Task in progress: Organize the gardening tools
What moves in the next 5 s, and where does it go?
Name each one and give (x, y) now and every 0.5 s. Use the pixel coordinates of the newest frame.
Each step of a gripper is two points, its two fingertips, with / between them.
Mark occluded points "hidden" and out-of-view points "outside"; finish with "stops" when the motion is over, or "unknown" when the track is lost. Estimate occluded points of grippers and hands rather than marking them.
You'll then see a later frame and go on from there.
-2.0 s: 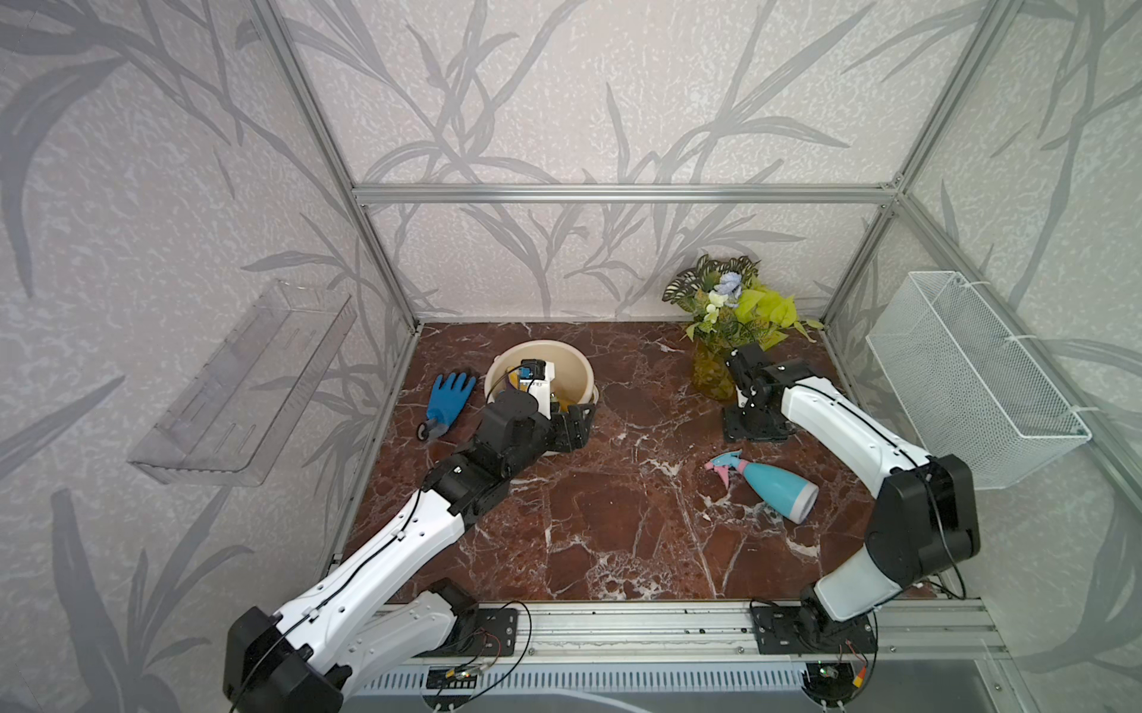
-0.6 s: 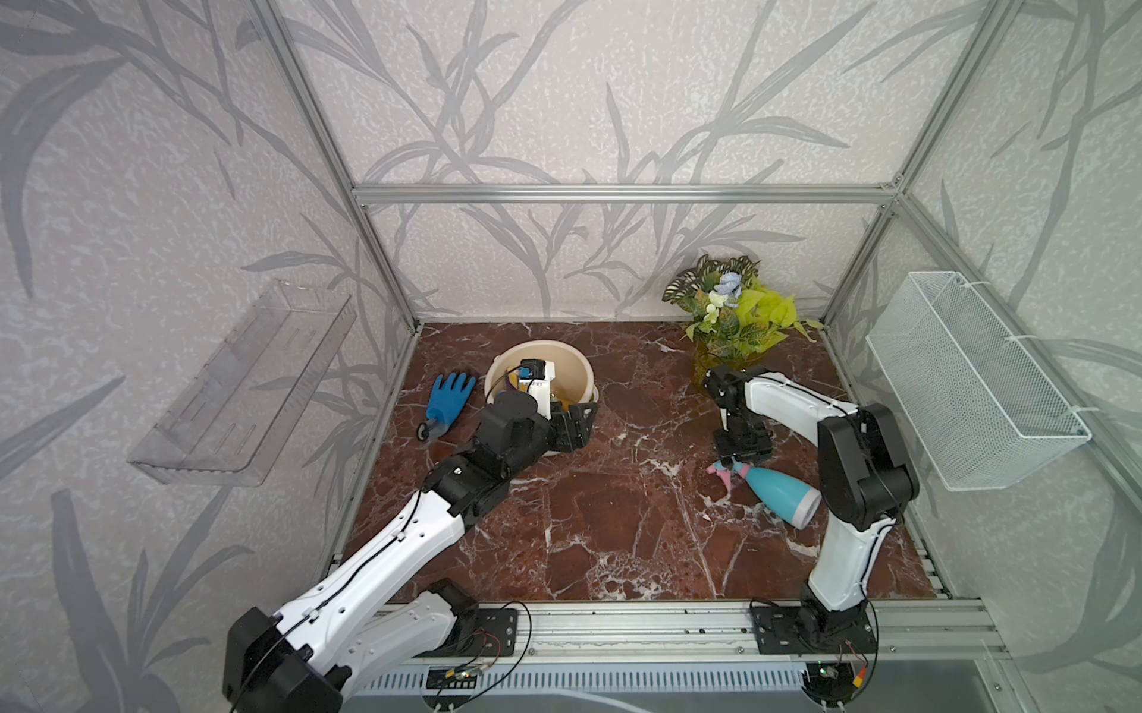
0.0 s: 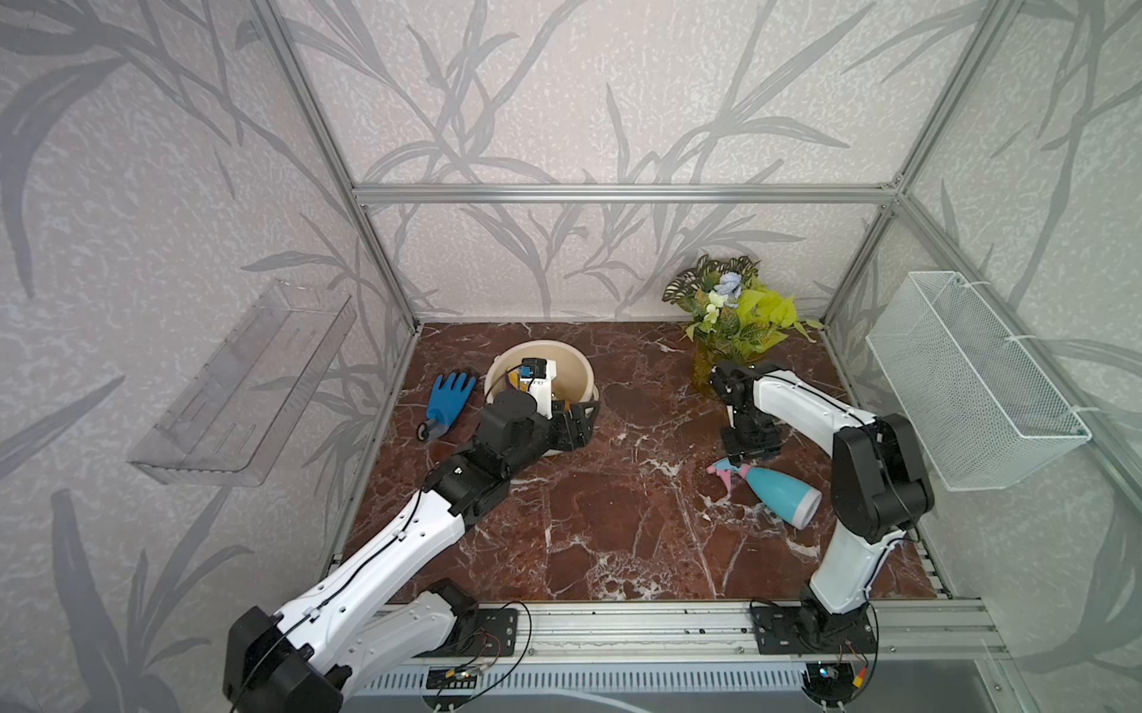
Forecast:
blue spray bottle with pink trigger: (773, 492) (773, 497) (755, 503) (730, 481) (705, 463) (687, 446) (666, 422) (651, 389) (648, 385) (644, 392) (641, 397)
robot's left gripper: (566, 404)/(598, 406) (565, 404)/(598, 406) (565, 404)/(598, 406) (567, 404)/(599, 406) (588, 391)/(614, 392) (622, 388)/(649, 393) (603, 384)/(636, 389) (556, 382)/(594, 384) (550, 384)/(587, 384) stops
robot's right gripper: (739, 466)/(763, 461) (737, 478)/(761, 472) (733, 482)/(749, 478) (716, 463)/(730, 460) (682, 432)/(695, 425) (667, 414)/(681, 407) (652, 395)/(666, 388) (643, 368)/(657, 362) (649, 358)/(663, 355) (640, 365)/(653, 361) (634, 372)/(647, 368)

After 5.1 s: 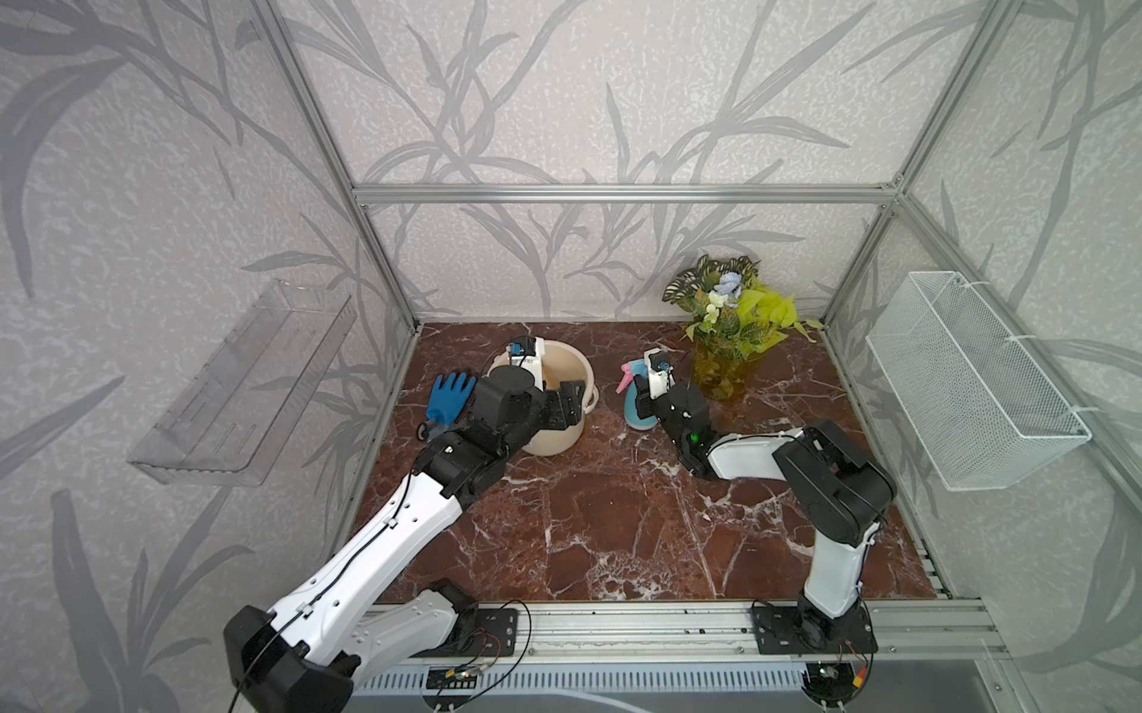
cream bucket of garden tools: (541, 396) (541, 396) (541, 396) (541, 396) (541, 396) (539, 396) (537, 397) (526, 400) (503, 405) (485, 392) (473, 373)
robot's left gripper: (546, 384)/(582, 384) (544, 384)/(581, 384) (544, 384)/(580, 383) (544, 383)/(581, 382) (544, 383)/(581, 382) (523, 382)/(571, 377) (458, 378)/(507, 364) (437, 394)/(483, 380) (437, 404)/(483, 392) (444, 377)/(492, 369) (457, 351)/(504, 347)
robot's right gripper: (633, 373)/(646, 369) (628, 376)/(649, 368) (622, 382)/(660, 368) (625, 393)/(664, 377) (630, 400)/(670, 382) (650, 415)/(692, 397) (732, 395)/(782, 394) (770, 422)/(818, 431) (761, 414)/(808, 421) stops

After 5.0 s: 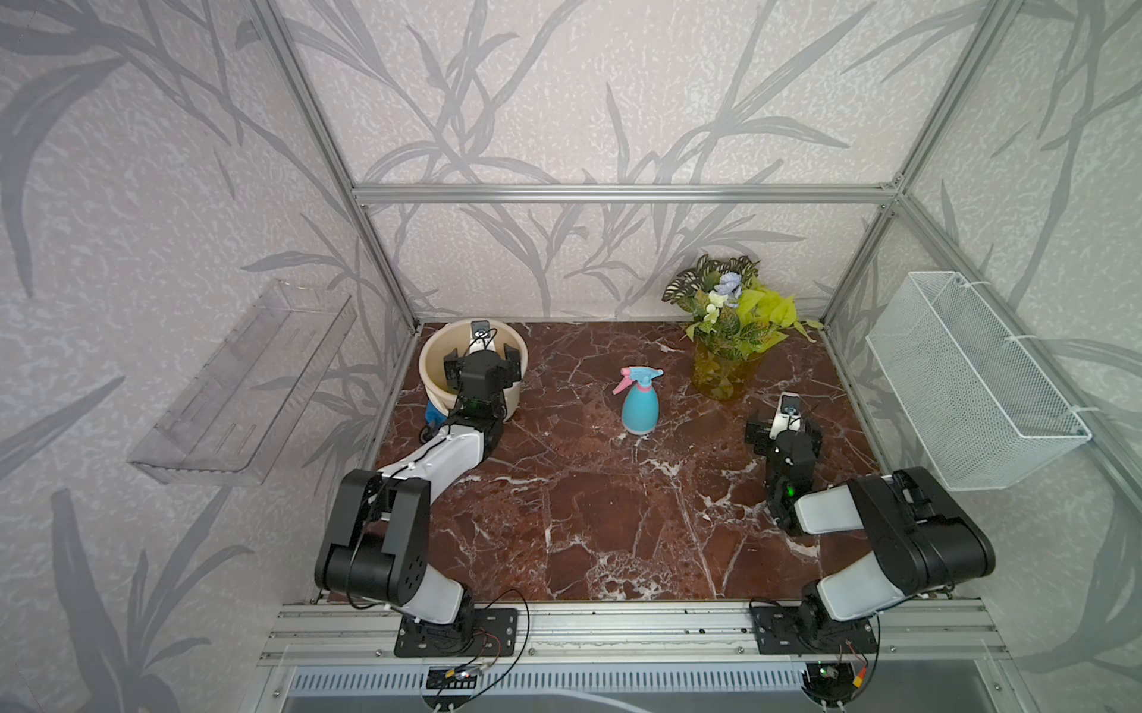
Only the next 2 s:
robot's left gripper: (457, 351)/(504, 347) (453, 347)/(501, 344) (454, 365)/(506, 361) (455, 410)/(503, 405) (454, 414)/(501, 409)

